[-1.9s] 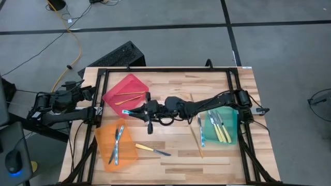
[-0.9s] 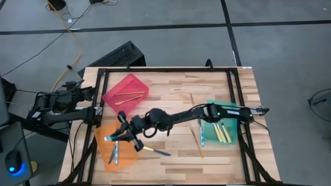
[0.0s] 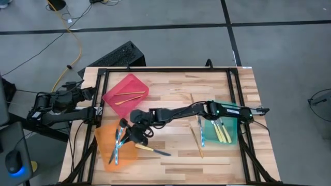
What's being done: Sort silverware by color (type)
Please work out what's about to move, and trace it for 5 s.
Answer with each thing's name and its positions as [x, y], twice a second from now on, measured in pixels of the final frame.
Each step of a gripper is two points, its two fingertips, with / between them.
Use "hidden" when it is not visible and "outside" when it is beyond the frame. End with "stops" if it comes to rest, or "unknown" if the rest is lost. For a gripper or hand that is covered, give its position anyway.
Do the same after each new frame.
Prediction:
knife with blue patterned handle: [132, 133] [133, 138] [134, 137] [135, 130] [135, 127] [133, 129] [131, 131] [131, 132] [130, 130] [122, 141] [123, 144]
robot's right gripper: [123, 143]/[121, 142] [126, 155]/[124, 155] [126, 152]/[124, 151] [126, 144]/[125, 143] [129, 140]/[127, 139] [129, 138]/[128, 138] [130, 138]/[129, 140] [131, 143]/[129, 144] [131, 143]/[129, 145] [131, 142]/[127, 145] [121, 138]/[117, 136]

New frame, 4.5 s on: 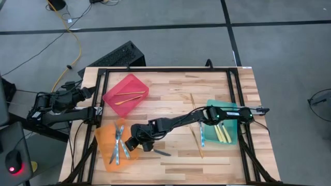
robot's right gripper: [131, 142]/[127, 145] [121, 138]/[117, 136] [128, 119]/[126, 113] [156, 83]/[157, 76] [194, 77]/[197, 71] [210, 85]/[215, 81] [195, 101]/[199, 99] [192, 103]/[196, 101] [191, 102]/[195, 100] [193, 104]/[196, 102] [192, 106]/[196, 104]

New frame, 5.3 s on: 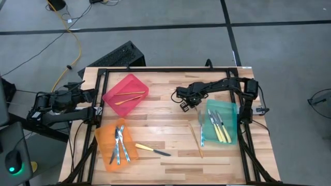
thin wooden knife: [195, 107] [195, 107] [186, 107] [181, 107] stops
robot's right gripper: [192, 107]/[194, 105] [192, 106]/[192, 106] [182, 104]/[183, 104] [172, 102]/[172, 102] [171, 102]/[172, 101] [168, 97]/[170, 92] [171, 99]/[174, 94] [174, 100]/[176, 96] [172, 102]/[174, 98] [175, 105]/[177, 101] [176, 104]/[176, 104]

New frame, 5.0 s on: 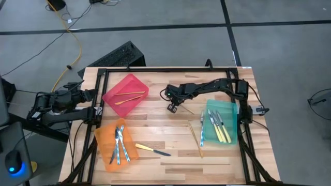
thin wooden knife: [181, 105] [177, 106] [175, 107] stops
robot's right gripper: [176, 104]/[176, 104] [168, 104]/[168, 104] [164, 103]/[165, 102] [164, 103]/[165, 98] [168, 107]/[169, 102] [171, 105]/[171, 105] [162, 102]/[162, 102] [167, 102]/[167, 100] [165, 105]/[167, 99] [168, 106]/[170, 101] [175, 108]/[175, 106]

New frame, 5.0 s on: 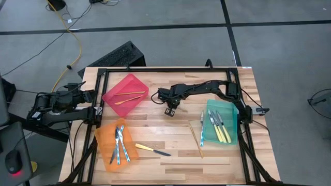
robot's right gripper: [175, 108]/[175, 106] [174, 107]/[174, 107] [172, 107]/[172, 107] [171, 106]/[172, 104] [169, 105]/[171, 99] [169, 108]/[170, 102] [173, 106]/[173, 105] [172, 103]/[172, 103] [167, 101]/[167, 101] [165, 104]/[165, 100] [155, 105]/[155, 99]

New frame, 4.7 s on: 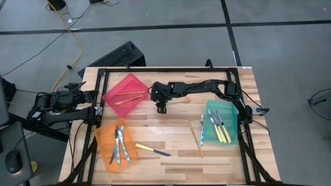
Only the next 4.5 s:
robot's right gripper: [156, 106]/[156, 100] [154, 104]/[154, 99] [174, 91]/[173, 85] [170, 101]/[170, 95] [162, 106]/[161, 99] [165, 109]/[164, 104] [164, 105]/[164, 105] [161, 99]/[161, 99] [172, 105]/[172, 104] [181, 112]/[182, 111]

